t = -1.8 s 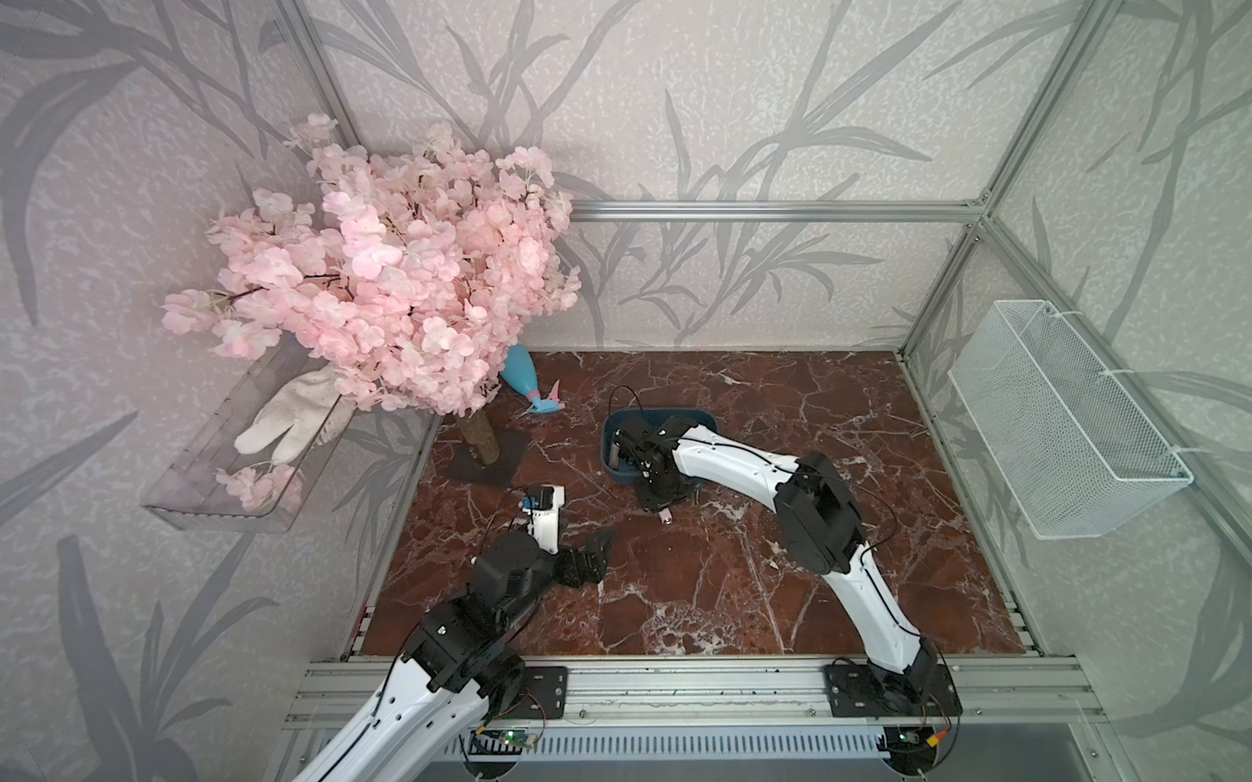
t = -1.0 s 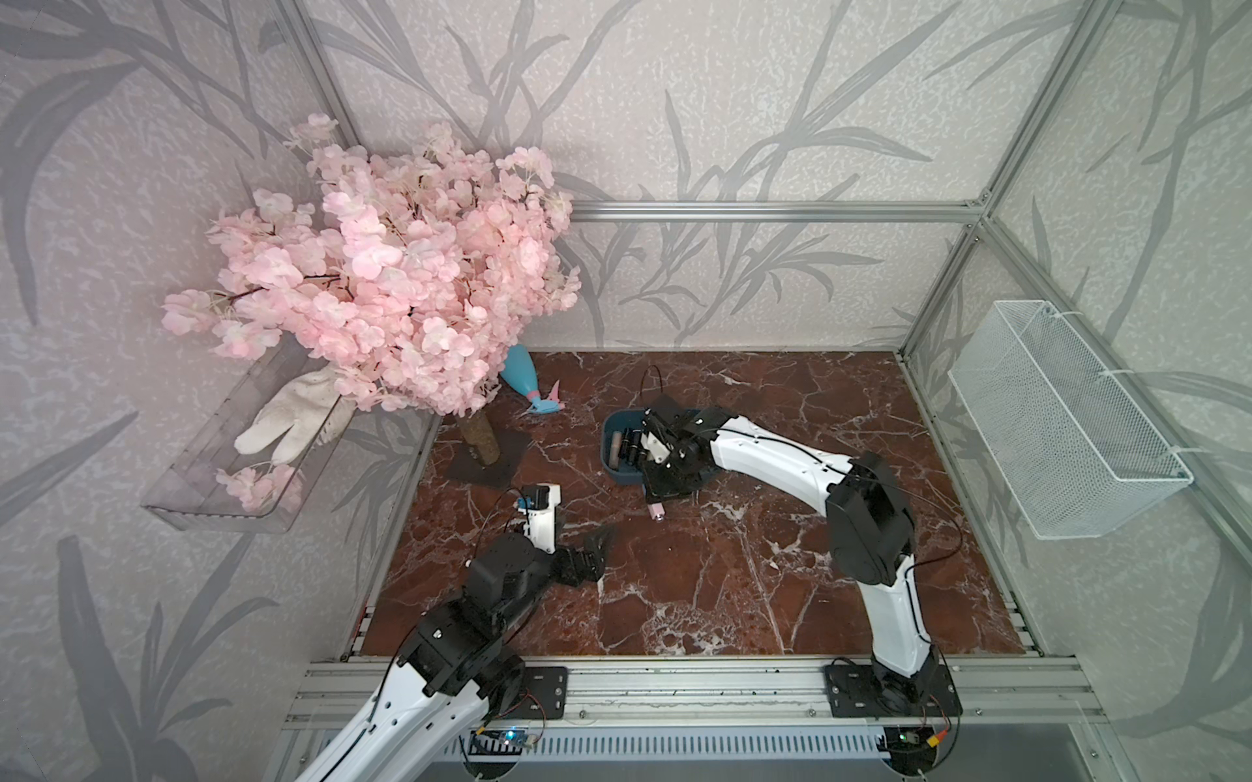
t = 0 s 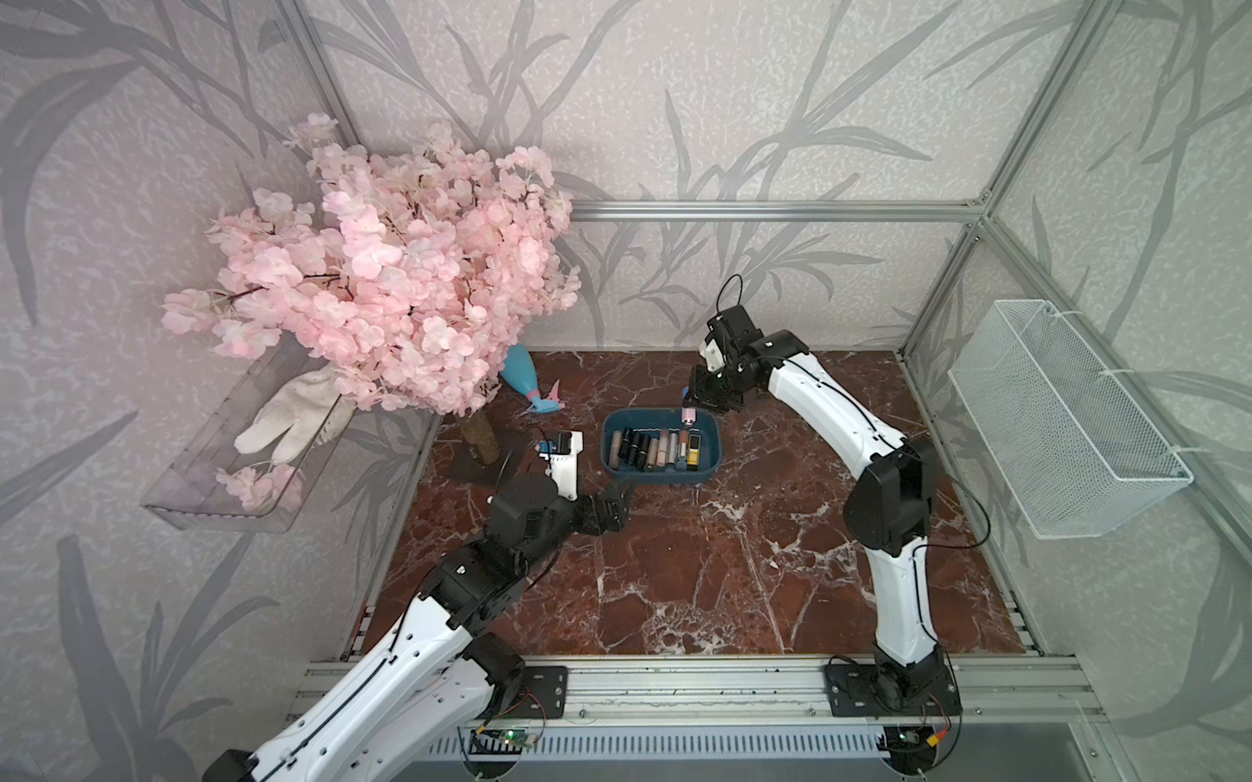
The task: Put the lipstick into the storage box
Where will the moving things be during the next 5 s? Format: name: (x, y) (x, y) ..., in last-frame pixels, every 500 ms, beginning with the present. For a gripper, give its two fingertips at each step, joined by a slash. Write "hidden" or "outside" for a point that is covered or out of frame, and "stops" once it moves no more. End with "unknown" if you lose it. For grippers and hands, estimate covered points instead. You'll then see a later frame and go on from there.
pink and blue lipstick: (689, 407) (696, 422) (704, 438) stops
robot's left gripper: (586, 473)/(634, 479) (601, 460)/(649, 472) (596, 469)/(644, 483) (593, 471)/(641, 487) (591, 473)/(637, 491) (591, 470)/(637, 490) (592, 471)/(638, 490) (591, 471)/(637, 489) (591, 469)/(638, 488) (596, 458)/(642, 476) (593, 449)/(640, 468)
robot's right gripper: (684, 405)/(691, 407) (690, 420)/(699, 419) (699, 437)/(707, 435) (703, 445)/(711, 444) (700, 445)/(709, 444) (700, 445)/(709, 444) (700, 445)/(711, 445) (698, 445)/(711, 445) (698, 443)/(711, 443) (699, 419)/(713, 419) (690, 377)/(708, 376)

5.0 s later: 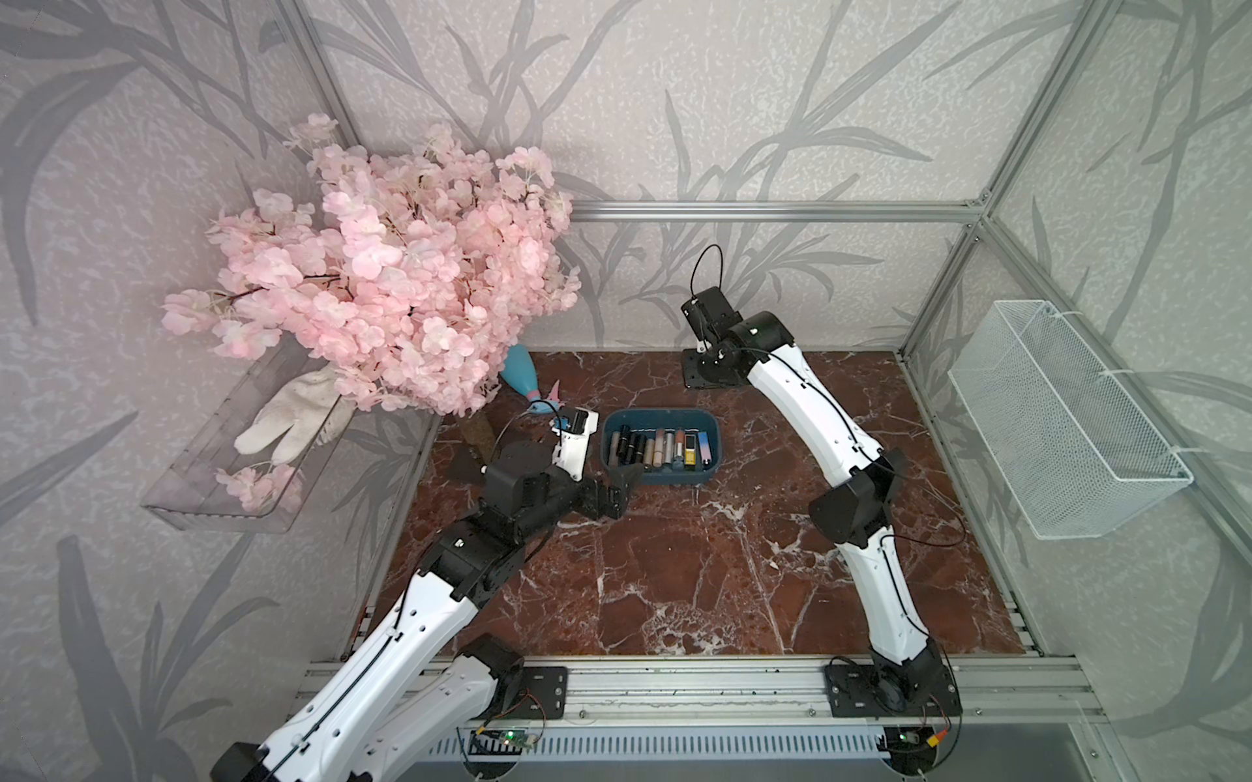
robot's left gripper: (593, 449)/(640, 468) (575, 443)/(625, 457) (563, 447)/(614, 455) (548, 461)/(601, 471) (522, 479)/(578, 483) (484, 509)/(541, 503) (475, 519)/(533, 510) (466, 518)/(525, 507) (474, 516)/(529, 504) (471, 502)/(523, 492) (490, 463)/(538, 456)
robot's right gripper: (690, 377)/(708, 376) (690, 354)/(711, 351) (731, 379)/(766, 370) (787, 387)/(830, 375) (806, 415)/(849, 405) (815, 444)/(857, 440) (818, 464)/(858, 462) (811, 456)/(851, 453) (801, 456)/(844, 449) stops

